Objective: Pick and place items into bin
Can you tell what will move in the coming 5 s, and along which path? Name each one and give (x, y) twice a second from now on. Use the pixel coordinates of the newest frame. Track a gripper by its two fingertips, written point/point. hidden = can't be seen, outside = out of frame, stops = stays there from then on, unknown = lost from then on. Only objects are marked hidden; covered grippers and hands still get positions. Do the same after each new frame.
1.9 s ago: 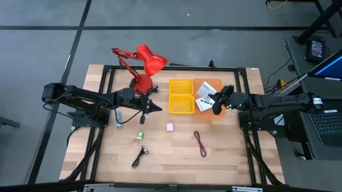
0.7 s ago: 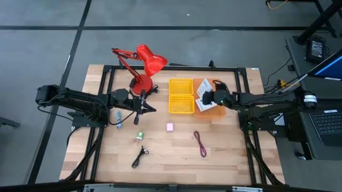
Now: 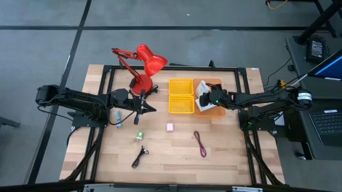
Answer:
robot's left gripper: (156, 110)/(156, 111) (156, 110)/(156, 110) (157, 110)/(156, 110) (157, 110)/(156, 110) (157, 110)/(156, 110) (156, 107)/(156, 108) (153, 117)/(153, 117) (145, 125)/(145, 125) (143, 143)/(143, 143) (144, 160)/(144, 160) (142, 158)/(143, 160)
robot's right gripper: (204, 94)/(205, 94) (204, 94)/(208, 92) (207, 93)/(212, 91) (208, 99)/(213, 97) (206, 98)/(210, 95) (205, 96)/(208, 93) (196, 102)/(197, 102) (197, 100)/(197, 99) (197, 96)/(197, 95) (196, 98)/(196, 98) (195, 101)/(195, 100)

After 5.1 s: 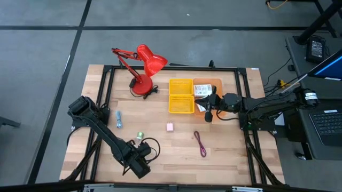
black coiled cable: hidden hidden hidden hidden hidden hidden (153, 148) (158, 144) (163, 136) (164, 127) (163, 117)
robot's left gripper: (142, 158)/(143, 160) (137, 155)/(141, 159) (139, 155)/(143, 160) (136, 158)/(137, 160) (137, 161)/(138, 163) (140, 162)/(140, 164) (146, 153)/(146, 154) (155, 142)/(155, 144) (164, 135)/(163, 137) (167, 126)/(167, 128) (167, 120)/(166, 122)

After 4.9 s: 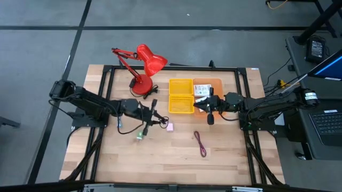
black coiled cable: (163, 121) (165, 102) (169, 98) (180, 91) (182, 88) (181, 87) stops
robot's left gripper: (167, 121)/(167, 123) (167, 103)/(167, 104) (172, 98)/(172, 100) (182, 91)/(182, 92) (181, 86)/(182, 88) (181, 84)/(181, 85) (180, 85)/(180, 86) (180, 86)/(181, 87) (180, 85)/(180, 87) (181, 85)/(182, 89) (185, 90)/(185, 94)

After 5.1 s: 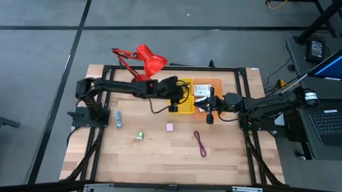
robot's left gripper: (185, 94)/(185, 97) (175, 107)/(175, 107) (163, 116)/(163, 116) (156, 130)/(156, 130) (155, 133)/(155, 133) (156, 130)/(155, 131) (148, 132)/(148, 133) (145, 134)/(145, 134) (138, 149)/(138, 149) (141, 143)/(142, 143) (136, 136)/(139, 138)
robot's right gripper: (194, 104)/(194, 104) (195, 105)/(195, 105) (195, 106)/(195, 105) (194, 109)/(194, 109) (195, 110)/(195, 110) (195, 111)/(195, 110) (196, 111)/(196, 111) (197, 112)/(197, 112) (197, 107)/(197, 106) (197, 103)/(197, 102) (197, 103)/(197, 102)

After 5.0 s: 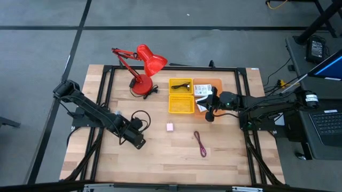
green charger plug: hidden hidden hidden hidden hidden hidden hidden (148, 129) (152, 127) (158, 124) (163, 122)
robot's left gripper: (136, 136)/(139, 138) (135, 134)/(140, 139) (136, 134)/(142, 138) (138, 132)/(144, 135) (136, 134)/(142, 137) (137, 135)/(141, 138) (139, 133)/(142, 137) (150, 123)/(152, 128) (164, 126)/(164, 131) (165, 123)/(165, 129) (165, 119)/(166, 125)

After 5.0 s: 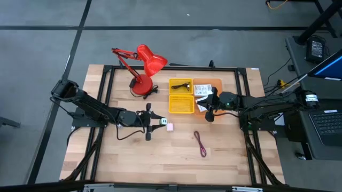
green charger plug: (163, 122) (172, 117) (181, 113) (184, 107) (182, 102) (181, 101) (181, 103) stops
robot's left gripper: (165, 119)/(166, 125) (174, 114)/(174, 120) (186, 112)/(185, 117) (186, 106)/(186, 111) (183, 100)/(184, 105) (182, 99)/(183, 104) (182, 99)/(183, 104) (183, 98)/(184, 104) (183, 107)/(183, 111) (172, 110)/(172, 110) (159, 117)/(159, 117)
robot's right gripper: (197, 103)/(197, 103) (197, 103)/(197, 103) (195, 104)/(195, 104) (194, 104)/(194, 104) (194, 104)/(194, 103) (193, 103)/(193, 103) (193, 103)/(193, 103) (193, 103)/(193, 103) (194, 103)/(194, 103) (193, 114)/(193, 114) (194, 120)/(194, 120)

